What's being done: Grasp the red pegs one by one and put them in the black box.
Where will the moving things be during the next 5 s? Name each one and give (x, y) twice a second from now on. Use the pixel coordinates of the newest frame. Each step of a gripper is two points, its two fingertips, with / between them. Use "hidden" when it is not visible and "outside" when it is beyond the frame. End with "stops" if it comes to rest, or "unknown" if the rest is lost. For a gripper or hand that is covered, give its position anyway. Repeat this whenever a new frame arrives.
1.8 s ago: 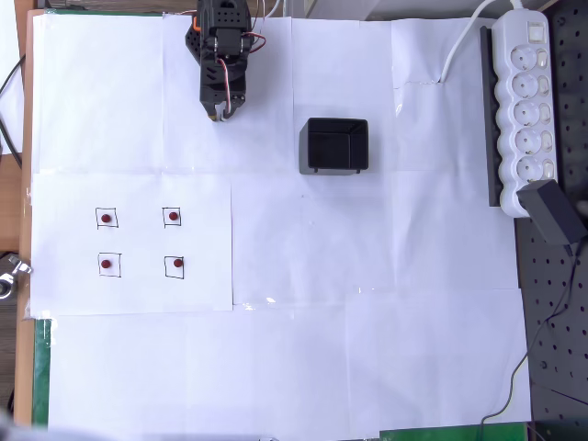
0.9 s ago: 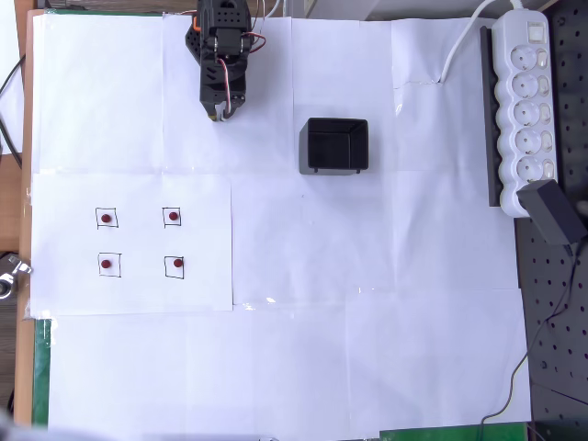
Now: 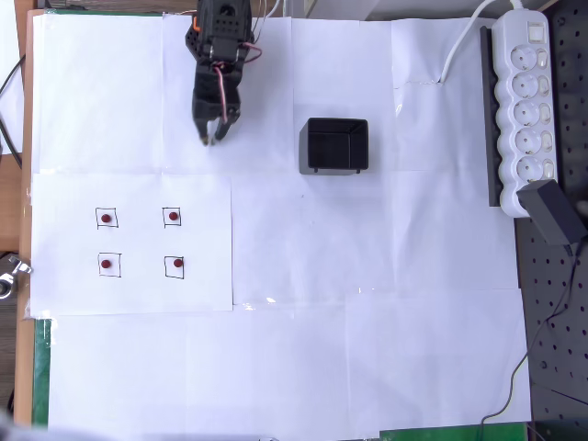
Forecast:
red peg: (173, 216) (173, 216) (173, 216) (173, 216) (173, 216) (182, 214) (198, 210) (241, 195) (302, 173) (321, 161) (315, 158)
black robot gripper: (205, 144)/(213, 144) (189, 165)/(202, 168) (179, 189)/(195, 193) (172, 206)/(188, 211) (167, 213)/(184, 219) (176, 213)/(191, 217) (193, 208)/(204, 211) (236, 192)/(246, 195) (298, 168)/(307, 172) (296, 172)/(315, 171) (244, 196)/(277, 191)

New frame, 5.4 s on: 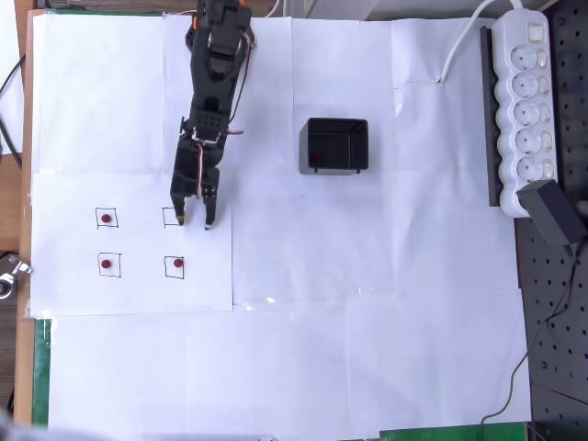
red peg: (177, 263) (177, 263) (177, 263) (177, 263) (223, 227) (268, 191) (295, 170) hidden (322, 156) stops
black robot gripper: (181, 224)/(207, 229) (176, 237)/(199, 241) (172, 249)/(192, 254) (167, 262)/(185, 266) (215, 225)/(229, 229) (262, 189)/(274, 192) (302, 161)/(311, 164) (326, 150)/(339, 151) (305, 158)/(337, 150) (157, 185)/(186, 189) (119, 197)/(143, 206)

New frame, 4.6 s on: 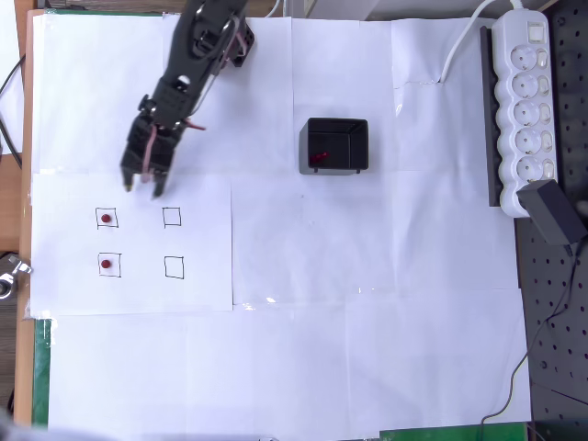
red peg: (106, 218) (106, 218) (106, 218) (106, 218) (106, 218) (110, 216) (168, 202) (288, 175) hidden (315, 149) (315, 149)
black robot gripper: (128, 190)/(154, 198) (116, 198)/(141, 208) (105, 206)/(127, 218) (98, 212)/(117, 224) (98, 215)/(114, 223) (104, 214)/(116, 219) (163, 200)/(173, 203) (283, 172)/(293, 174) (319, 153)/(330, 157) (329, 155)/(348, 154) (287, 174)/(312, 174)

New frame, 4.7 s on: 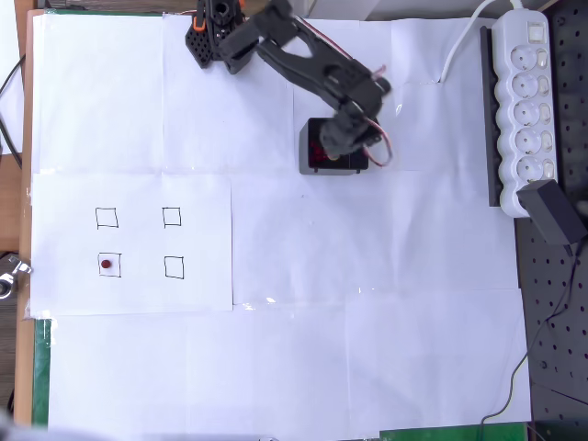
black robot gripper: (333, 158)/(357, 154) (256, 184)/(281, 187) (179, 210)/(205, 219) (115, 233)/(142, 247) (103, 246)/(130, 262) (99, 254)/(124, 268) (97, 260)/(119, 273) (98, 260)/(116, 271) (102, 258)/(114, 264) (215, 192)/(225, 194) (317, 147)/(326, 151)

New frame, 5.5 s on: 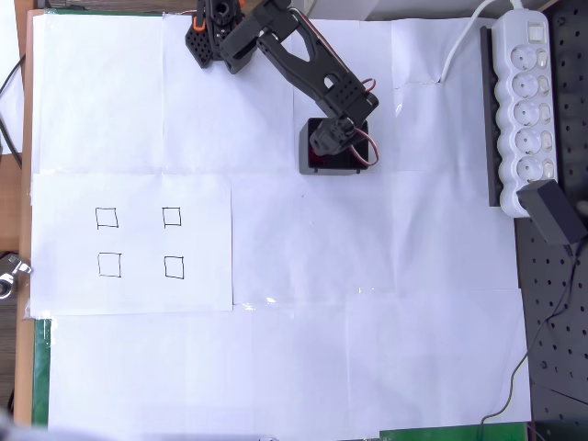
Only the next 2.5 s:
black robot gripper: (318, 150)/(331, 153) (284, 141)/(295, 143) (249, 132)/(260, 133) (215, 123)/(224, 122) stops

